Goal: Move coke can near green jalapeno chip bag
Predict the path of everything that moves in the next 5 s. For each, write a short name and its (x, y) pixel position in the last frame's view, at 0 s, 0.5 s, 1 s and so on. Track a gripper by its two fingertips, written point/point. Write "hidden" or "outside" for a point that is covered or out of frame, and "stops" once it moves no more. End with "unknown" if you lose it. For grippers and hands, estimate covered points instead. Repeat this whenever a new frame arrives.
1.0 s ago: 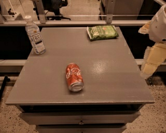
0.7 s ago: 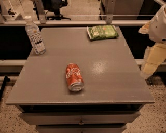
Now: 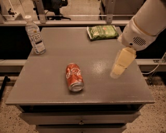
red Coca-Cola can: (74, 77) (74, 77) (74, 77) (74, 77) (75, 77) (75, 77) (77, 76) (93, 66) (97, 64) (98, 61) (100, 51)
robot gripper with yellow fingers: (114, 76)/(118, 39) (93, 76)/(107, 47) (77, 75)/(98, 54) (67, 78)/(91, 60) (61, 81)/(86, 66) (61, 81)/(83, 71) (68, 79)/(81, 72) (84, 69)/(96, 62) (88, 67)/(101, 59) (89, 64)/(101, 56) (91, 53)/(102, 45)

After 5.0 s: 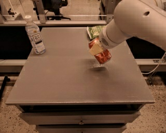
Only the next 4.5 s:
red Coca-Cola can: (100, 51) (104, 41) (104, 34) (106, 31) (109, 31) (110, 33) (112, 34) stops
robot gripper with yellow fingers: (91, 53)/(102, 45) (96, 42)/(104, 35) (97, 35)/(103, 29) (100, 32)/(104, 26) (103, 32)/(108, 26) (105, 33)/(110, 28) (107, 34)/(112, 28) (109, 36)/(116, 28) (112, 41)/(126, 26) (117, 42)/(133, 24)

